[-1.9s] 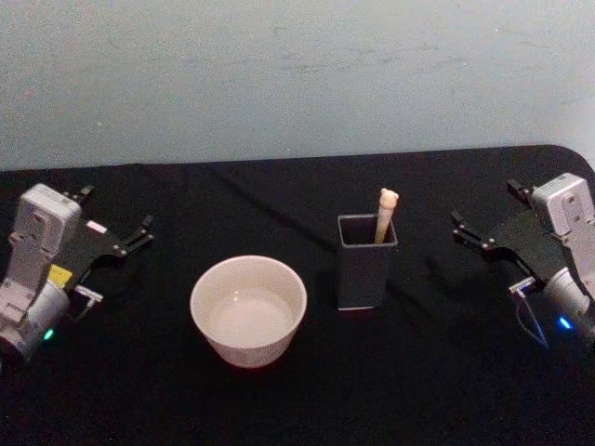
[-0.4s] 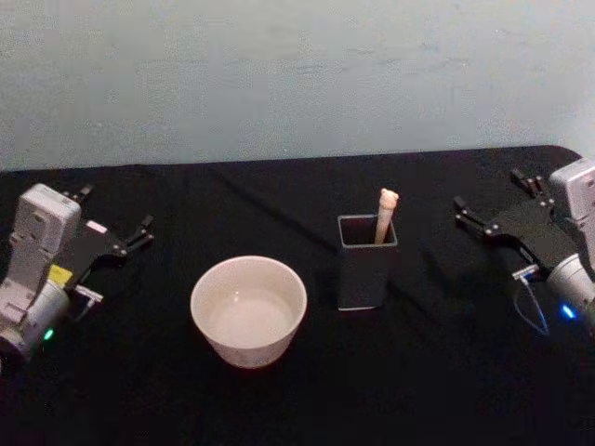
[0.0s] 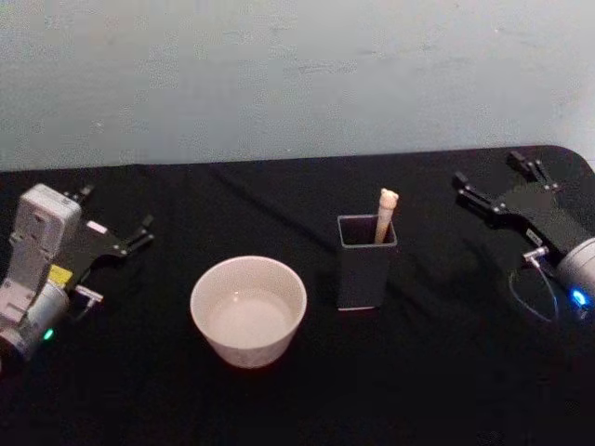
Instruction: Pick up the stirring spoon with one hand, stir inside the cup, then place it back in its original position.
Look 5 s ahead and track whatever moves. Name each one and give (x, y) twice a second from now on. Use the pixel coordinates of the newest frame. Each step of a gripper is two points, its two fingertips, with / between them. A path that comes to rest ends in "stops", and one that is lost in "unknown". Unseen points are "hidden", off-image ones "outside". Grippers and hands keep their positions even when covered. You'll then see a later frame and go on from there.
robot's right gripper: (461, 178)/(514, 158) (427, 192)/(474, 164) (397, 222)/(441, 190) (379, 220)/(422, 188) (370, 215)/(413, 184) (368, 215)/(410, 185) (368, 214)/(410, 185) (377, 207)/(401, 189) (386, 202)/(395, 196) (383, 204)/(393, 197) (384, 191)/(394, 184)

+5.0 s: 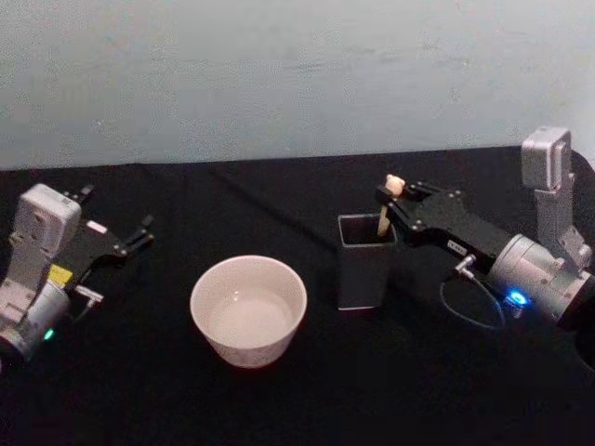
metal spoon with cream bear handle: (381, 229) (380, 209) (375, 182) (343, 175) (313, 186) (291, 221) (279, 250) (267, 279) (251, 294) (236, 291) (247, 263)
robot's right gripper: (384, 191)/(394, 184) (386, 168)/(396, 162) (385, 133)/(395, 127) (364, 106)/(374, 100) (321, 138)/(330, 131) (287, 180)/(296, 171) (273, 223)/(281, 212) (258, 245)/(265, 234) (240, 255)/(247, 244) (223, 254)/(230, 243) (235, 222)/(243, 212)

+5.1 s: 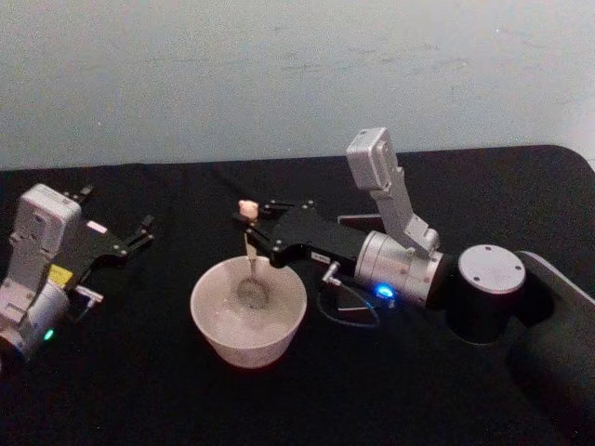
metal spoon with cream bear handle: (251, 256) (273, 267) (268, 289) (240, 299) (243, 287) (256, 271) (265, 269) (259, 290) (238, 295) (241, 279) (268, 266)
robot's right gripper: (240, 217)/(248, 208) (268, 227)/(276, 217) (265, 253)/(272, 242) (227, 265)/(234, 254) (202, 255)/(210, 244) (229, 223)/(237, 213) (260, 233)/(267, 222) (258, 259)/(264, 247) (228, 269)/(235, 257) (230, 239)/(238, 228) (264, 228)/(272, 217)

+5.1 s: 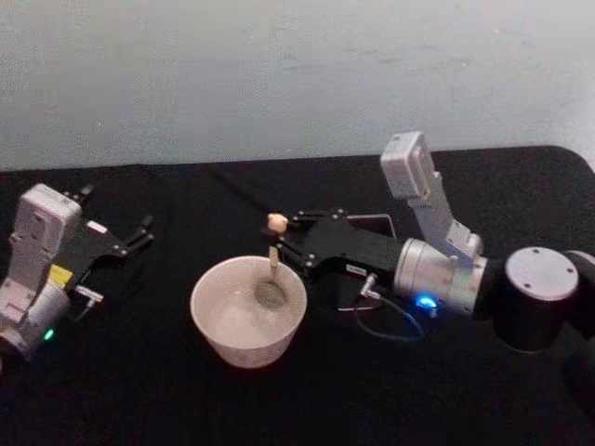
metal spoon with cream bear handle: (273, 264) (271, 285) (249, 284) (248, 265) (257, 254) (260, 242) (266, 223) (288, 201) (315, 185) (336, 172) (358, 172)
robot's right gripper: (269, 231)/(276, 221) (273, 253)/(279, 241) (243, 255)/(250, 243) (247, 228)/(254, 217) (256, 220)/(263, 209) (259, 208)/(267, 197) (268, 185)/(276, 174) (296, 162)/(304, 152) (325, 143)/(334, 135) (350, 131)/(359, 123) (377, 127)/(386, 119)

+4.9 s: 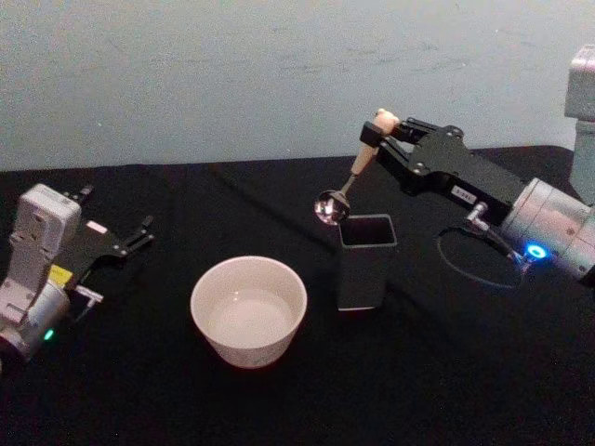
metal spoon with cream bear handle: (354, 171) (374, 174) (381, 188) (376, 211) (372, 234) (372, 241) stops
robot's right gripper: (371, 128)/(380, 121) (394, 129)/(403, 121) (398, 146)/(407, 139) (387, 170)/(396, 163) (376, 198)/(384, 191) (374, 209)/(383, 202) (377, 209)/(386, 202) (376, 210)/(385, 203) (377, 210)/(385, 203) (367, 215)/(391, 197) (361, 219)/(400, 190)

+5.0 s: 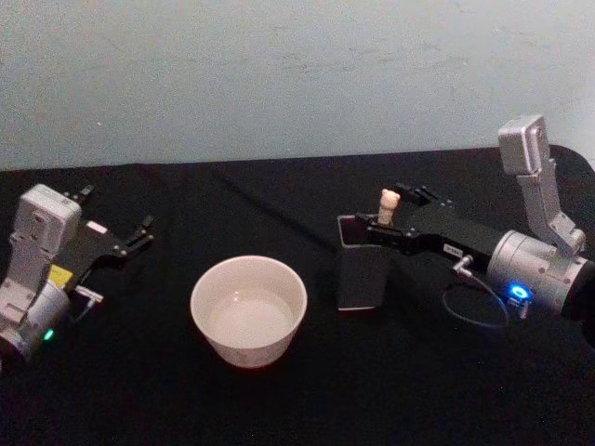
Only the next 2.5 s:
robot's right gripper: (361, 219)/(400, 190) (383, 164)/(428, 141) (447, 141)/(506, 129) (454, 210)/(510, 199) stops

